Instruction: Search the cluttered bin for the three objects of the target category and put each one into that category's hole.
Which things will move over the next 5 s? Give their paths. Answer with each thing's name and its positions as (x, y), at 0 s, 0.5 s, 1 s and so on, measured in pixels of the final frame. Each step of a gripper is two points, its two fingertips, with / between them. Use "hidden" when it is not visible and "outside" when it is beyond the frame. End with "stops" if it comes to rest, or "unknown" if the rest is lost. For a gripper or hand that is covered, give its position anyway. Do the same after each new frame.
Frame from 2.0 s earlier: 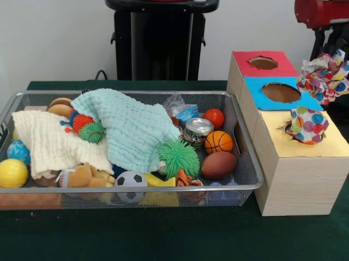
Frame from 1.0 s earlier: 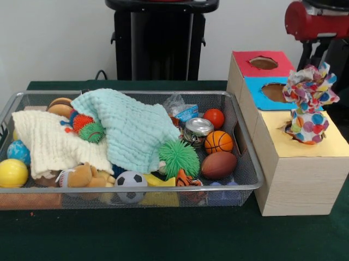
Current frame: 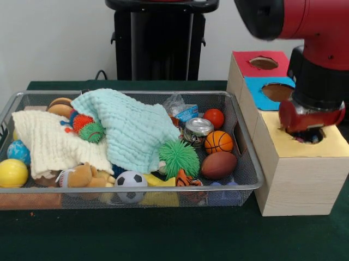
robot gripper: (295, 148)/(304, 150) (300, 157)/(310, 158) (294, 157)/(310, 158) (290, 145)/(311, 147) (285, 121)/(310, 120) (256, 98)/(290, 98) (176, 100)/(212, 103) (112, 115)/(145, 118) (103, 126)/(132, 127) (104, 153)/(127, 153) (110, 159)/(126, 159)

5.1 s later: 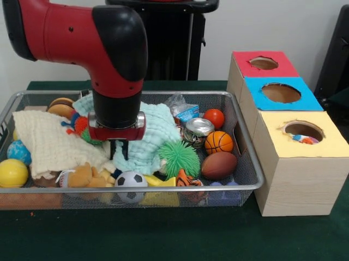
crumpled polka-dot paper: hidden hidden hidden hidden hidden (177, 128) (183, 126) stops
mint green cloth: (133, 129) (147, 121) (180, 105) (192, 110) (172, 128) (140, 134) (128, 136) (123, 135) stops
cream cloth: (63, 144) (80, 142) (136, 132) (149, 139) (133, 151) (121, 160) stops
multicolored spiky caterpillar toy: (85, 126) (98, 126) (131, 141) (137, 154) (134, 155) hidden (148, 123) stops
blue spiky ball: (122, 168) (141, 159) (195, 123) (199, 130) (159, 154) hidden hidden hidden hidden hidden hidden
robot gripper: (112, 159)/(126, 160) (140, 140)/(153, 139) (187, 103)/(200, 100) (188, 111)/(202, 108) (146, 138)/(160, 137) (103, 156)/(116, 154) (82, 158)/(98, 156) (62, 151)/(92, 145) (86, 138)/(117, 132) (168, 115)/(197, 109) (208, 100)/(234, 96)

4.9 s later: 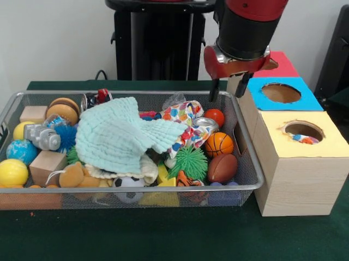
crumpled polka-dot paper: (184, 126) (184, 126) (184, 128) (177, 145) (179, 138) (191, 112) (203, 96) (229, 88) (296, 84) (322, 115) (322, 137)
mint green cloth: (123, 135) (123, 135) (122, 135) (120, 136) (123, 135) (129, 131) (126, 133) (121, 136) stops
crushed silver can: (203, 132) (203, 132) (203, 132) (198, 133) (197, 135) (198, 132) stops
robot gripper: (212, 101)/(238, 97) (193, 97)/(218, 93) (178, 113)/(201, 112) (174, 141)/(195, 141) (177, 138)/(192, 138) (191, 109)/(202, 109) (208, 93)/(217, 93) (237, 86)/(247, 86) (297, 83)/(306, 84) (322, 111)/(331, 112) (323, 132)/(333, 133)

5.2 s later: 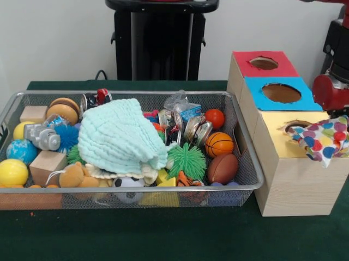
crumpled polka-dot paper: (323, 139) (299, 132) (271, 127) (268, 128) (279, 126) (297, 125) (289, 131) (290, 135) (291, 134) (291, 131) (286, 130)
robot gripper: (324, 134)/(334, 135) (305, 127)/(314, 128) (282, 123)/(292, 124) (281, 123)/(291, 124) (290, 122)/(299, 123) (306, 122)/(316, 123) (300, 146)/(310, 146) (298, 153)/(310, 153) (297, 150)/(315, 151) (293, 134)/(317, 136) (275, 119)/(306, 122)

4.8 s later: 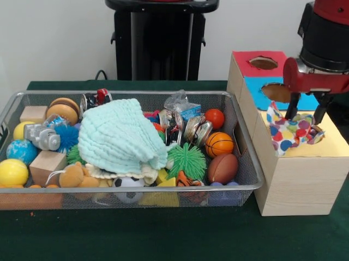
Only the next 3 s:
crumpled polka-dot paper: (292, 130) (275, 130) (270, 131) (279, 130) (300, 127) (316, 130) (319, 136)
robot gripper: (288, 120)/(315, 123) (257, 116)/(292, 119) (252, 114)/(268, 116) (264, 113)/(278, 115) (294, 113)/(306, 115) (312, 124)/(324, 125) (315, 132)/(326, 133)

